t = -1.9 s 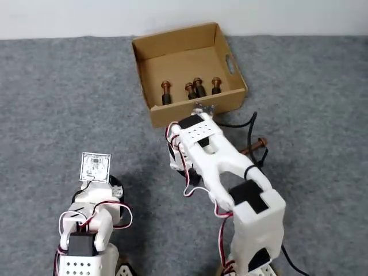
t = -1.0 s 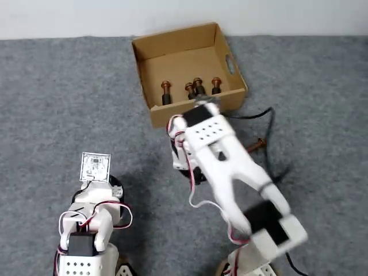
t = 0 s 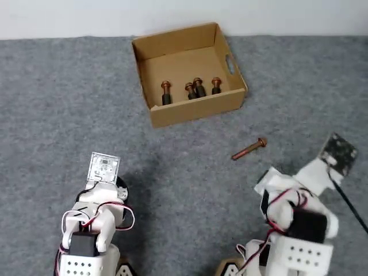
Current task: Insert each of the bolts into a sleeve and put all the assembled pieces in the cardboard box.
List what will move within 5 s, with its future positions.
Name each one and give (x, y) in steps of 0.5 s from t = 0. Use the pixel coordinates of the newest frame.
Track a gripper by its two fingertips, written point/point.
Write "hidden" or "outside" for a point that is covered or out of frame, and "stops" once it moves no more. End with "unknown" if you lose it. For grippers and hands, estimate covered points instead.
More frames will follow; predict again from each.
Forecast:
left gripper: (113, 177)/(117, 178) (136, 164)/(141, 166) (164, 152)/(170, 155) (210, 145)/(215, 149) (237, 137)/(244, 145) (247, 138)/(258, 150) (247, 143)/(258, 156) (245, 145)/(255, 157) (244, 147)/(252, 158) (242, 149)/(250, 160) (240, 150)/(247, 161)
right gripper: (269, 173)/(279, 179) (269, 176)/(281, 184) (270, 178)/(282, 187) stops

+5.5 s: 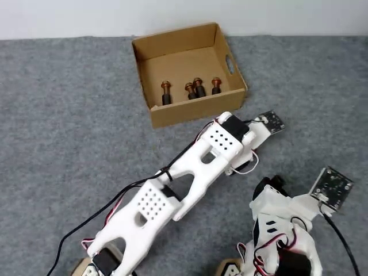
copper bolt: hidden hidden hidden hidden hidden (260, 110) (245, 103) (222, 118) (202, 130) (183, 122) (172, 122)
black sleeve: (276, 183) (276, 183) (276, 183) (276, 183) (276, 183) (260, 181) (252, 185) (239, 189) (213, 188) (196, 182) (189, 180)
left gripper: (237, 152)/(244, 162) (234, 154)/(243, 168) (237, 151)/(248, 171) (239, 155)/(245, 163) (243, 145)/(250, 152) (250, 116)/(256, 122) (233, 112)/(241, 118) (209, 127)/(218, 133) (193, 136)/(202, 141) (178, 131)/(188, 133) (169, 134)/(179, 135)
right gripper: (266, 178)/(280, 187) (266, 178)/(280, 187) (266, 178)/(280, 187) (266, 178)/(280, 187) (266, 178)/(280, 187) (251, 178)/(265, 185) (242, 183)/(257, 188) (229, 188)/(244, 190) (204, 188)/(219, 185) (187, 183)/(202, 177) (181, 180)/(195, 173)

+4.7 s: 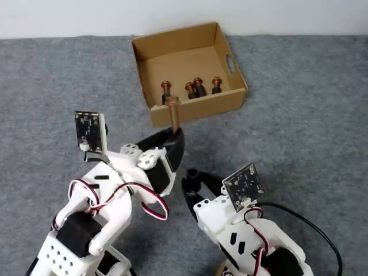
copper bolt: (174, 117) (170, 126) (167, 135) (168, 144) (174, 150) (169, 149) (152, 152) (140, 167) (143, 178) (143, 195) (143, 196)
black sleeve: (193, 179) (187, 180) (180, 180) (177, 181) (178, 181) (180, 179) (201, 170) (226, 175) (238, 182) (242, 183) (242, 183)
left gripper: (171, 129)/(181, 129) (168, 137)/(178, 138) (164, 146)/(175, 147) (165, 154)/(176, 156) (170, 159)/(179, 163) (163, 157)/(172, 160) (146, 160)/(154, 162) (136, 171)/(144, 174) (138, 181)/(148, 185) (140, 179)/(153, 185) (141, 183)/(156, 189)
right gripper: (184, 180)/(199, 174) (178, 181)/(192, 173) (173, 181)/(184, 171) (170, 182)/(181, 171) (171, 182)/(183, 171) (173, 179)/(185, 170) (193, 170)/(207, 164) (217, 174)/(232, 174) (229, 181)/(244, 185) (232, 181)/(248, 186) (232, 181)/(248, 186)

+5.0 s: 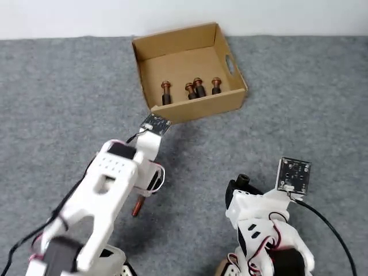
copper bolt: (143, 196) (143, 196) (145, 198) (158, 186) (163, 177) (166, 170) (168, 167) (169, 170) (174, 176) (186, 180) (209, 166)
black sleeve: (242, 183) (242, 183) (243, 181) (238, 181) (217, 184) (194, 187) (180, 188) (182, 184) (183, 183) (186, 181) (209, 167)
left gripper: (141, 183)/(156, 189) (141, 184)/(155, 192) (143, 187)/(154, 192) (158, 174)/(167, 178) (159, 166)/(169, 169) (155, 159)/(168, 161) (154, 157)/(168, 159) (158, 160)/(171, 162) (163, 165)/(178, 169) (159, 167)/(180, 176) (127, 153)/(134, 155)
right gripper: (232, 181)/(248, 186) (232, 181)/(248, 186) (234, 179)/(249, 184) (228, 180)/(244, 183) (208, 184)/(223, 182) (185, 188)/(200, 181) (172, 189)/(186, 179) (173, 187)/(186, 175) (175, 187)/(186, 172) (180, 184)/(192, 170) (201, 164)/(215, 159)

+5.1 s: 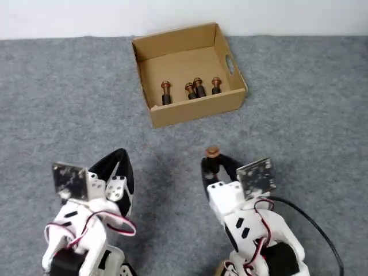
copper bolt: (214, 163) (232, 167) (228, 136) (207, 74) (195, 76) (188, 87) (182, 94) (175, 98) stops
black sleeve: (214, 164) (232, 169) (228, 135) (207, 73) hidden hidden hidden (176, 97) stops
left gripper: (121, 150)/(125, 151) (122, 175)/(128, 177) (122, 183)/(127, 184) (122, 187)/(127, 188) stops
right gripper: (205, 160)/(220, 156) (223, 166)/(238, 166) (217, 136)/(236, 136) (198, 76)/(214, 73) (188, 78)/(201, 76) (183, 91)/(196, 88) (185, 91)/(200, 88) (193, 86)/(209, 83) (207, 86)/(224, 85) (221, 96)/(239, 97) (231, 116)/(248, 117)

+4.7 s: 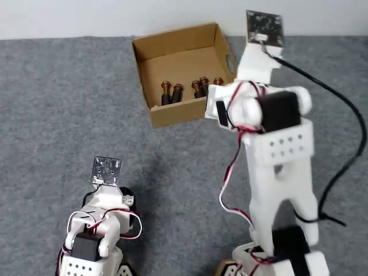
right gripper: (225, 99)/(244, 100) (233, 124)/(250, 126) (243, 146)/(257, 149) (256, 153)/(264, 156) (248, 161)/(253, 162) (240, 174)/(245, 175) (237, 187)/(242, 188) (234, 200)/(239, 201) (233, 203)/(239, 204) stops

